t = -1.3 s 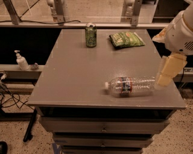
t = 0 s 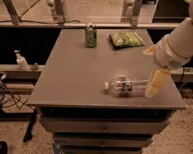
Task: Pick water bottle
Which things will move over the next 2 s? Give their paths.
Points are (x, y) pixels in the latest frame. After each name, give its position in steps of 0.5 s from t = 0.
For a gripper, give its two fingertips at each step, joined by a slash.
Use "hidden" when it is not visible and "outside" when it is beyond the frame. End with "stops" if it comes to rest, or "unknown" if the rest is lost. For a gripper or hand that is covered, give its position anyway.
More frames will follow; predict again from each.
clear plastic water bottle: (131, 85) (131, 85) (131, 85) (128, 79) (121, 66)
robot gripper: (148, 96)/(144, 53) (143, 99)/(139, 62) (137, 103)/(135, 71) (129, 89)/(129, 70) (122, 74)/(124, 58)

